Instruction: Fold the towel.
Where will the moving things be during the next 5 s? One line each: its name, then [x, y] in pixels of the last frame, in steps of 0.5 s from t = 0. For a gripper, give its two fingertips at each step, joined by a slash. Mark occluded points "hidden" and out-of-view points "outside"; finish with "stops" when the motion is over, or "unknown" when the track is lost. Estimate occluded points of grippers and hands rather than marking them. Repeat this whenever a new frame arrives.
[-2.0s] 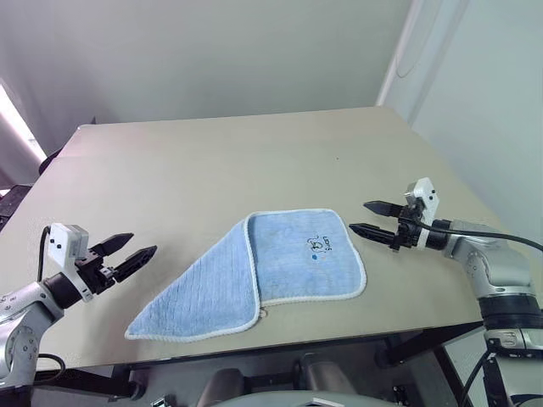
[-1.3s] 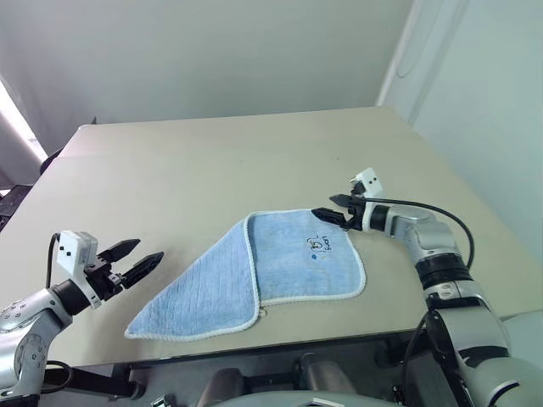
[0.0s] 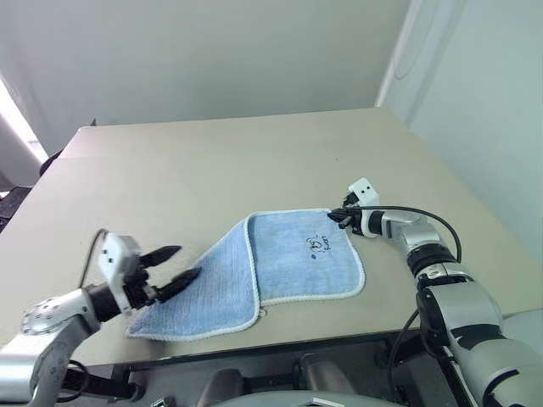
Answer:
light blue towel: [257, 270] [257, 270] [257, 270] [257, 270] [257, 270] [257, 270] [260, 270] [259, 266] [249, 259] [249, 170] [251, 170]
left gripper: [182, 247]/[202, 268] [253, 297]/[267, 327] [251, 300]/[265, 331] [251, 304]/[260, 326] [250, 306]/[258, 326] [255, 305]/[262, 327] [255, 310]/[257, 315] [235, 298]/[238, 302] [170, 207]/[172, 209] [140, 125]/[143, 127] [144, 158]/[148, 161]
right gripper: [331, 211]/[327, 215] [328, 211]/[326, 215] [331, 211]/[328, 215] [333, 211]/[331, 215] [335, 211]/[333, 215] [337, 211]/[334, 215] [339, 211]/[335, 215] [339, 210]/[337, 214] [343, 204]/[339, 208] [356, 125]/[353, 128] [357, 148]/[354, 152]

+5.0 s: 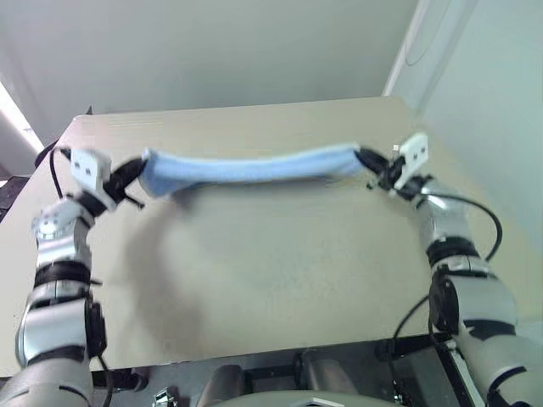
light blue towel: [251, 170] [248, 208] [243, 231] [238, 236] [240, 237] [240, 237] [239, 237] [234, 237] [242, 238] [259, 242] [270, 246]
left gripper: [144, 158]/[148, 161] [140, 204]/[144, 206] [129, 227]/[133, 230] [132, 225]/[135, 228] [116, 210]/[135, 216] [136, 209]/[156, 222] [166, 219]/[183, 235] [170, 226]/[187, 242] [165, 226]/[183, 241] [162, 225]/[180, 240] [160, 224]/[178, 239]
right gripper: [357, 148]/[354, 152] [353, 184]/[349, 187] [351, 201]/[347, 204] [341, 207]/[337, 211] [343, 193]/[325, 203] [359, 226]/[350, 219] [352, 246]/[343, 231] [337, 239]/[324, 221] [336, 228]/[332, 226] [334, 230]/[331, 230] [322, 237]/[318, 239]

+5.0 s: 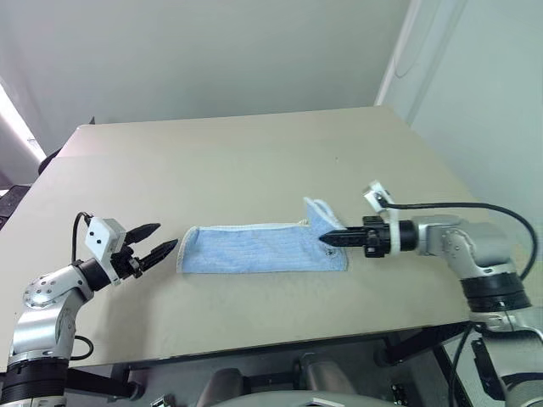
light blue towel: [270, 246] [267, 246] [265, 247] [262, 248] [261, 248] [264, 248] [270, 249] [268, 249] [219, 263] [238, 260] [255, 258]
left gripper: [160, 224]/[178, 239] [159, 228]/[177, 243] [158, 231]/[176, 246] [154, 234]/[172, 248] [153, 245]/[172, 257] [176, 255]/[196, 260] [193, 255]/[208, 258] [205, 264]/[210, 266] [147, 282]/[150, 284] [184, 254]/[187, 256] [253, 252]/[256, 255]
right gripper: [322, 237]/[318, 239] [306, 236]/[302, 248] [295, 236]/[290, 259] [289, 230]/[281, 256] [287, 224]/[276, 249] [294, 212]/[279, 229] [300, 207]/[284, 224] [301, 206]/[284, 223] [302, 191]/[288, 208] [302, 202]/[288, 221] [321, 199]/[304, 216]

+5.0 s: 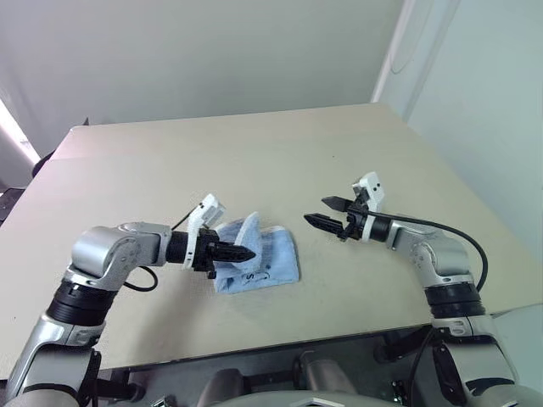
light blue towel: [255, 258] [259, 258] [260, 258] [262, 258] [264, 258] [265, 258] [264, 257] [256, 257] [252, 258] [269, 230] [301, 194]
left gripper: [253, 252]/[256, 255] [267, 249]/[280, 261] [258, 215]/[272, 240] [263, 223]/[278, 249] [269, 230]/[283, 258] [270, 233]/[284, 262] [255, 237]/[269, 269] [246, 234]/[261, 266] [240, 233]/[256, 264] [230, 218]/[249, 247] [211, 205]/[233, 227]
right gripper: [321, 199]/[304, 216] [326, 204]/[307, 219] [326, 203]/[306, 218] [326, 203]/[307, 217] [326, 203]/[308, 216] [318, 225]/[304, 232] [304, 268]/[294, 262] [288, 266]/[278, 259] [271, 262]/[266, 260] [289, 227]/[285, 225] [314, 193]/[310, 191]

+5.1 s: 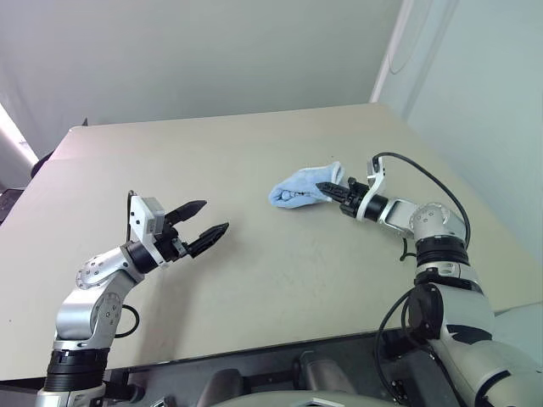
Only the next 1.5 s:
light blue towel: [308, 187] [309, 193] [312, 198] [315, 202]
right gripper: [319, 187]/[316, 184] [333, 191]/[325, 195] [350, 183]/[337, 196] [367, 176]/[348, 197]

